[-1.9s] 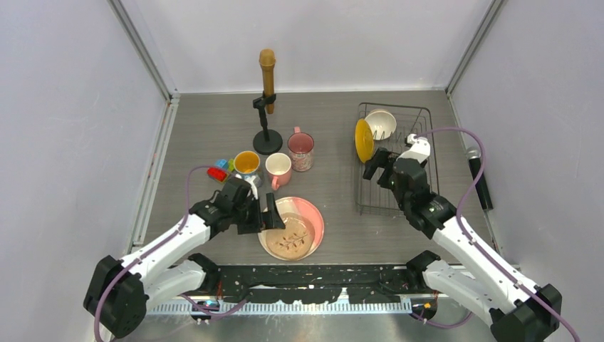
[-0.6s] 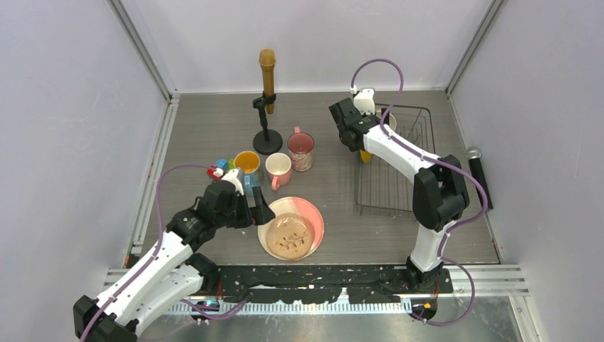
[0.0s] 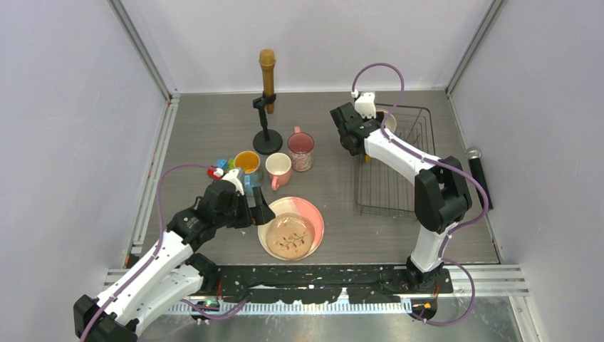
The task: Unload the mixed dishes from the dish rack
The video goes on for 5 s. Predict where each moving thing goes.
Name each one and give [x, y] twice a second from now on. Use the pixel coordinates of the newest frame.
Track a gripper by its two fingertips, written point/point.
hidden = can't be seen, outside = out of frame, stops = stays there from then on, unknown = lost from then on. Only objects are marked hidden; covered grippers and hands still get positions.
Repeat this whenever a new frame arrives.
yellow patterned plate: [364, 141] [364, 141] hidden hidden hidden hidden [310, 171] [305, 181] [306, 183] [302, 199] [298, 218]
robot's left gripper: [250, 218]/[274, 215] [250, 218]/[274, 215] [250, 218]/[274, 215] [250, 218]/[274, 215] [251, 218]/[274, 214] [258, 215]/[281, 212] [271, 200]/[290, 198] [282, 191]/[292, 189] [289, 187]/[290, 187] [285, 195]/[285, 195] [274, 235]/[275, 235]
robot's right gripper: [369, 135]/[385, 136] [370, 139]/[378, 139] [372, 142]/[376, 142] [373, 140]/[377, 140] [381, 127]/[385, 127] [366, 136]/[370, 136] [316, 172]/[318, 172] [310, 181]/[312, 181] [310, 182]/[316, 183] [330, 164]/[350, 165] [348, 162]/[371, 164]

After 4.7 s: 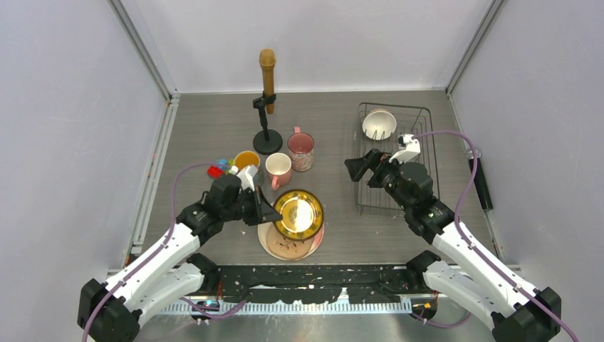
yellow patterned plate: [298, 214] [297, 222] [296, 230] [294, 237] [296, 236] stops
robot's left gripper: [280, 217]/[281, 216] [271, 243]/[272, 243] [270, 242]/[277, 240] [262, 244]/[279, 239] [270, 240]/[287, 236] [276, 240]/[293, 235] [262, 222]/[283, 219] [235, 199]/[260, 193] [226, 199]/[252, 191] stops
robot's right gripper: [346, 161]/[369, 164] [347, 164]/[371, 166] [348, 164]/[371, 166] [348, 164]/[371, 166] [348, 165]/[372, 168] [350, 167]/[374, 169] [359, 156]/[386, 161] [379, 128]/[407, 117] [382, 128]/[399, 109] [377, 124]/[391, 107] [379, 126]/[389, 111]

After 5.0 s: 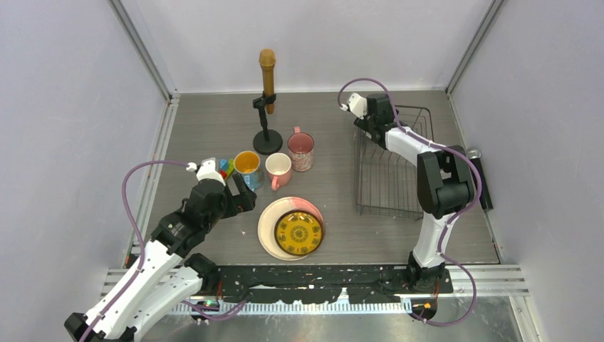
white bowl: [379, 125] [379, 124] [379, 123] [380, 122] [380, 120] [381, 118] [382, 115] [378, 109] [374, 102] [346, 109] [315, 155]
robot's left gripper: [228, 201]/[254, 194] [227, 200]/[253, 193] [226, 201]/[252, 194] [222, 204]/[248, 196] [217, 205]/[242, 196] [216, 205]/[241, 197] [217, 206]/[242, 197] [219, 206]/[244, 198] [221, 205]/[246, 198] [230, 200]/[255, 193] [248, 189]/[272, 183]
robot's right gripper: [379, 125]/[389, 110] [380, 122]/[388, 110] [381, 117]/[387, 109] [385, 113]/[387, 110] [384, 113]/[385, 111] [384, 112]/[385, 110] [389, 106]/[390, 104] [395, 99]/[396, 97] [398, 94]/[401, 93] [362, 105]/[365, 105] [327, 159]/[330, 159]

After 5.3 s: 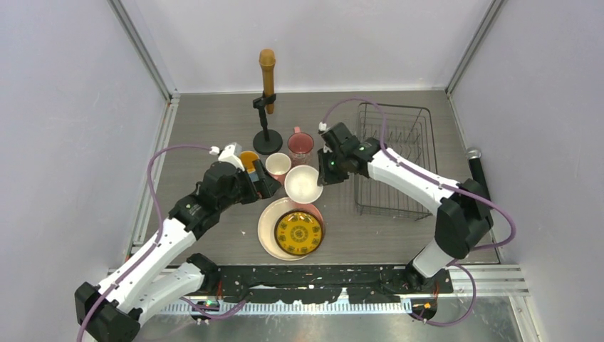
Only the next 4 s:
white bowl: [303, 184] [295, 188] [288, 191] [277, 196] [253, 208] [240, 210] [235, 210] stops
robot's left gripper: [256, 189]/[279, 183] [264, 187]/[283, 182] [273, 191]/[274, 191] [262, 194]/[264, 194] [232, 213]/[233, 213] [219, 217]/[220, 217] [217, 220]/[218, 219] [215, 221]/[222, 215] [199, 217]/[222, 196]
robot's right gripper: [320, 184]/[322, 183] [310, 187]/[312, 186] [303, 187]/[306, 187] [295, 185]/[319, 178] [318, 166]/[345, 160] [327, 160]/[356, 155] [333, 157]/[363, 153] [340, 154]/[370, 152] [356, 149]/[387, 154]

